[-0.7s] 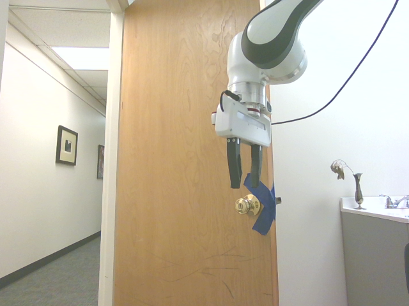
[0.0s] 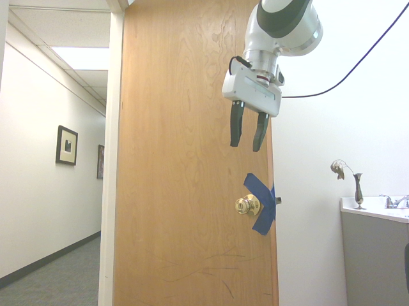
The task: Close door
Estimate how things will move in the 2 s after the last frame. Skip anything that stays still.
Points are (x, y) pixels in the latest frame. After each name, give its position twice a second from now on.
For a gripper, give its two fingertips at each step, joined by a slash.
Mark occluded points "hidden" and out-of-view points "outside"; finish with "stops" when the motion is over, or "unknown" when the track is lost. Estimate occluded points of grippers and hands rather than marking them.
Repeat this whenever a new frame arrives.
robot gripper: (234, 146)/(256, 150) (253, 133)/(275, 139) (272, 120)/(294, 128) (283, 116)/(306, 123) (266, 135)/(289, 140)

